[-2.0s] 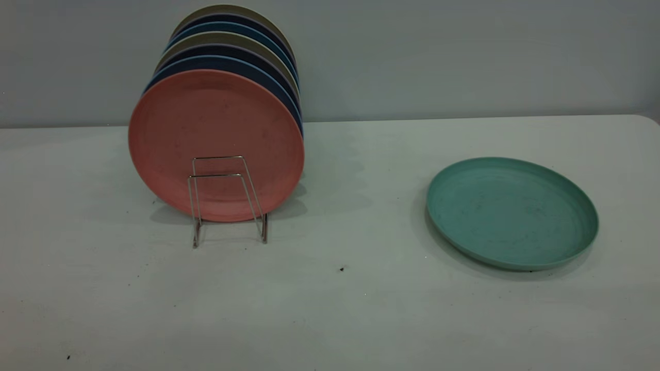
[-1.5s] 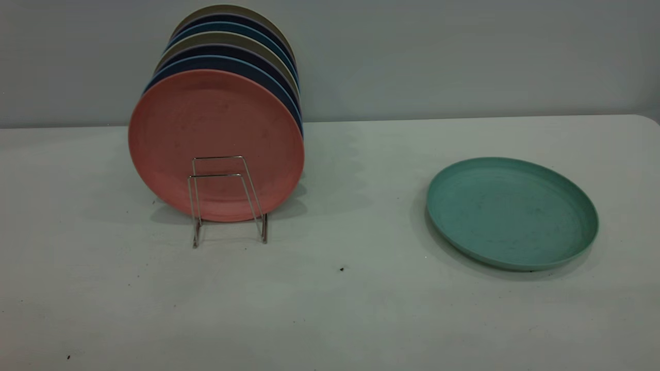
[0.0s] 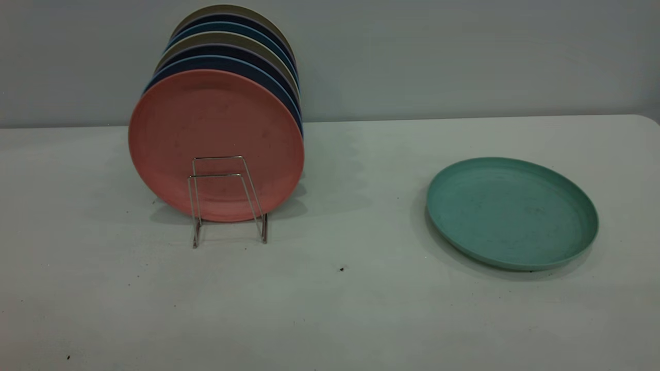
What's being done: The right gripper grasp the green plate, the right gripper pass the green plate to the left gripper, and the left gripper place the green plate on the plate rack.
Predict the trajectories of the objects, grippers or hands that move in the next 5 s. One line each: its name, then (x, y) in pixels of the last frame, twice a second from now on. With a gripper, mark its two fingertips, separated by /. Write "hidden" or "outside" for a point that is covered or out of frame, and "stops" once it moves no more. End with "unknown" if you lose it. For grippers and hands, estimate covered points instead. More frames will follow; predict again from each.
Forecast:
green plate: (513, 213) (513, 213) (513, 213) (513, 213) (513, 213) (507, 213) (501, 206) (493, 192) (414, 200) (312, 220) (252, 241)
robot's left gripper: outside outside outside outside outside outside outside (22, 155)/(62, 142) (141, 161)/(169, 145) (186, 197)/(208, 182) (193, 207)/(204, 199)
robot's right gripper: outside outside (632, 116)/outside (577, 155)/(611, 164) (587, 200)/(615, 212) (569, 211)/(592, 223) (567, 216)/(568, 217) (564, 188)/(565, 189) (492, 173)/(493, 174) (394, 182)/(395, 182) (340, 182)/(344, 183)

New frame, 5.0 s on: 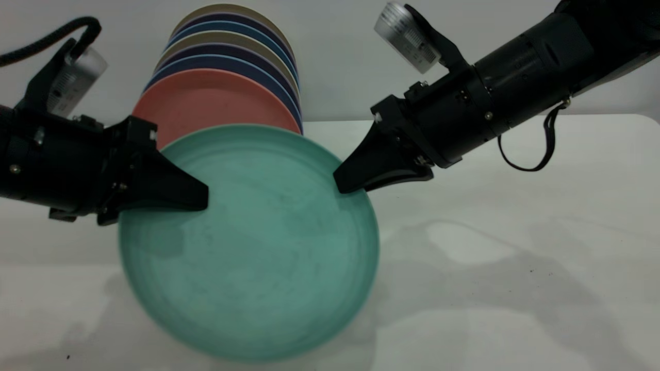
green plate: (249, 242) (211, 195) (176, 75) (145, 57) (157, 91) (176, 118) (189, 142) (210, 160) (214, 163) stops
robot's left gripper: (196, 205)/(204, 200) (187, 137)/(192, 140) outside/(173, 7) outside (164, 36)/(164, 45) (190, 66)/(191, 74) (198, 88)/(199, 96) (200, 88)/(204, 107) (189, 23)/(198, 52) (53, 43)/(90, 33) outside
robot's right gripper: (340, 182)/(346, 183) (408, 154)/(435, 170) (488, 153)/(509, 166) (493, 157)/(514, 169) (494, 157)/(515, 169) (494, 158)/(515, 169) (494, 158)/(515, 169) (494, 158)/(515, 169) (494, 158)/(516, 169) (562, 104)/(597, 100) outside

